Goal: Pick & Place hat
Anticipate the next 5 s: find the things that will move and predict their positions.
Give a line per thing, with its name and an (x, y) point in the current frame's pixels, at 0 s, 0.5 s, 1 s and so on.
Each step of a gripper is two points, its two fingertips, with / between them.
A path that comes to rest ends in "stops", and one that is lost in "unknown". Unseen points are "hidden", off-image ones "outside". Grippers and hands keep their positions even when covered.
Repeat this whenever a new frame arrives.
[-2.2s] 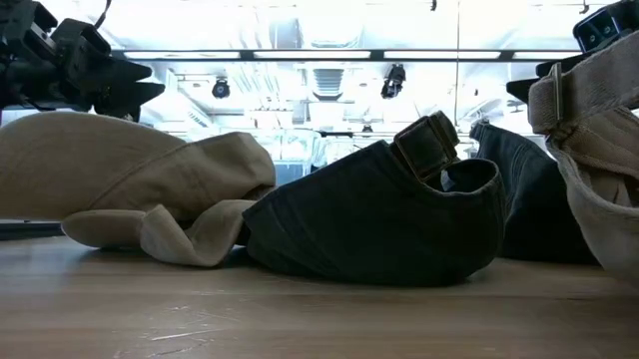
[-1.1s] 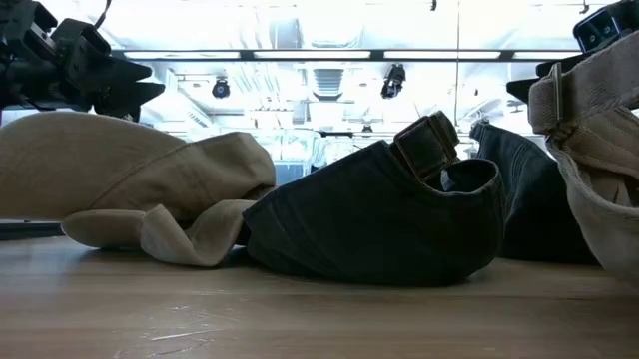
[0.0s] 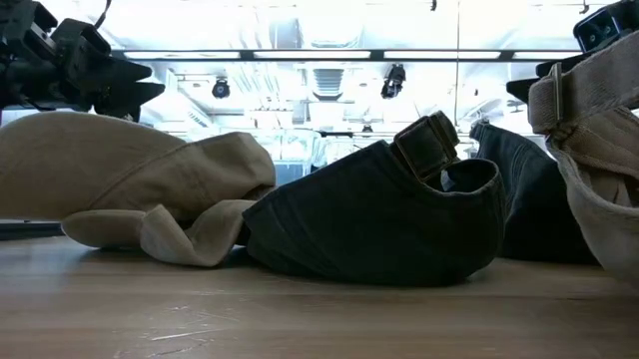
black cap with logo: (534, 196) (534, 196) (534, 196) (534, 196) (534, 196) (533, 192) (428, 89) (377, 123) (372, 143) (373, 149) (373, 155)
robot's right gripper: (534, 73)/(507, 87) (512, 67)/(502, 103) (485, 94)/(488, 125) (521, 138)/(529, 147) (544, 175)/(533, 180) (497, 188)/(496, 190) (418, 12)/(418, 12) (385, 75)/(385, 75) (380, 140)/(381, 140) (372, 97)/(380, 101) (375, 118)/(387, 122)

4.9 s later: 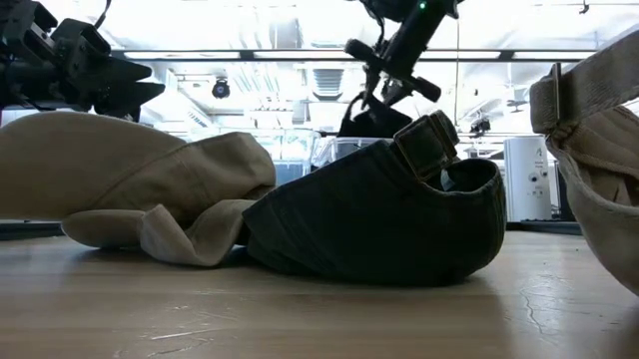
black cap with logo: (373, 155) hidden hidden hidden hidden hidden hidden (370, 190) (370, 190) (363, 191) (370, 193)
black cap with buckle: (375, 207) (375, 207) (375, 207) (375, 207) (377, 207) (354, 205) (367, 186) (389, 101) (380, 90) (379, 160) (387, 168)
tan cap: (115, 172) (115, 172) (115, 172) (115, 172) (115, 172) (103, 170) (123, 179) (143, 191) (150, 206) (153, 215) (153, 215)
crumpled tan cap: (175, 211) (175, 211) (175, 211) (175, 211) (175, 211) (157, 212) (202, 178) (242, 150) (258, 160) (268, 172) (270, 172)
robot's right gripper: (365, 111)/(376, 117) (373, 103)/(383, 108) (395, 76)/(396, 80) (419, 68)/(404, 74) (364, 175)/(369, 177) (317, 185)/(329, 191) (338, 187)/(338, 187) (395, 28)/(395, 29) (397, 45)/(397, 45) (377, 135)/(378, 135) (384, 157)/(386, 156)

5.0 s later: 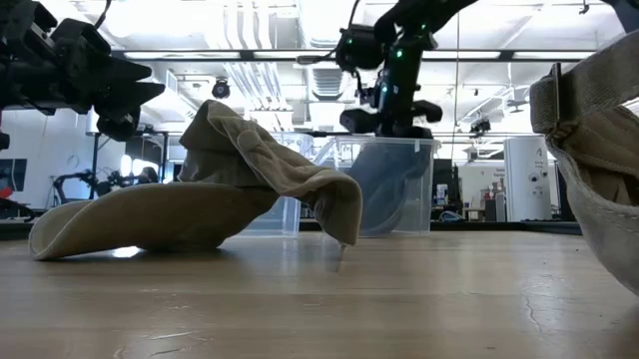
tan cap: (153, 215) (153, 215) (153, 215) (153, 215) (153, 215) (153, 215) (153, 215) (143, 199) (248, 4) (234, 70) (220, 135)
crumpled tan cap: (270, 172) (270, 172) (270, 172) (270, 172) (270, 172) (270, 172) (270, 172) (315, 191) (381, 209) (383, 215) (385, 221)
clear plastic bin: (248, 183) (248, 183) (248, 183) (248, 183) (248, 183) (248, 183) (248, 183) (248, 183) (248, 183) (238, 183) (228, 182)
robot's left gripper: (161, 86)/(151, 72) (161, 86)/(151, 72) (161, 82)/(151, 67) (163, 50)/(155, 30) (148, 133)/(154, 118) (126, 187)/(137, 168) (141, 215)/(154, 196) (154, 161)/(154, 160) outside (218, 65)/(218, 65) (223, 121)/(223, 122)
robot's right gripper: (384, 157)/(386, 156) (373, 111)/(389, 110) (374, 53)/(389, 58) (371, 63)/(386, 67) (370, 66)/(385, 69) (370, 66)/(385, 69) (371, 68)/(386, 71) (373, 70)/(386, 72) (372, 47)/(388, 50) (381, 38)/(397, 41) (392, 49)/(408, 50)

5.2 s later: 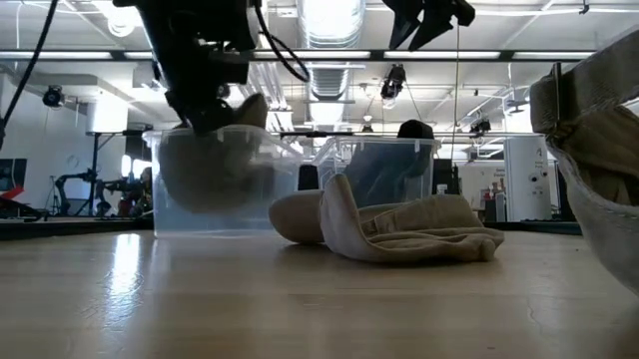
tan cap: (215, 162) (210, 186) (208, 200) stops
crumpled tan cap: (385, 223) (385, 223) (385, 224) (385, 224) (384, 225) (374, 193) (360, 152) (315, 35) (261, 108) (238, 161) (238, 177)
robot's left gripper: (216, 142)/(216, 142) (213, 145)/(220, 147) (252, 68)/(264, 62) (296, 98)/(310, 77) (318, 166)/(337, 145) (331, 198)/(354, 183) (347, 106)/(368, 81) outside outside outside outside
robot's right gripper: (392, 50)/(409, 51) (392, 51)/(408, 52) (420, 71)/(431, 86) (426, 164)/(443, 178) (409, 201)/(428, 215) (392, 215)/(408, 228) (377, 172)/(377, 173) (332, 28)/(332, 28) (262, 66)/(263, 67) (257, 147)/(259, 148) (262, 126)/(268, 129)

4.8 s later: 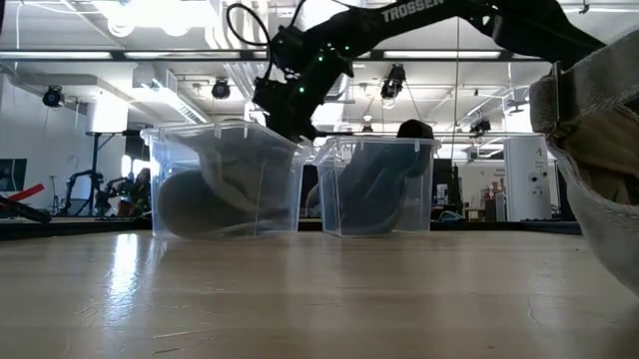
tan cap with buckle: (604, 165) (604, 165) (604, 165) (604, 165) (604, 165) (604, 165) (560, 153) (452, 129) (292, 48) (226, 109) (220, 133)
robot's right gripper: (262, 155)/(267, 157) (306, 93)/(308, 101) (401, 48)/(397, 66) (606, 101)/(576, 126) outside outside outside (548, 161)/(547, 161) (308, 36)/(308, 36) (253, 107)/(253, 107) (266, 173)/(266, 173)

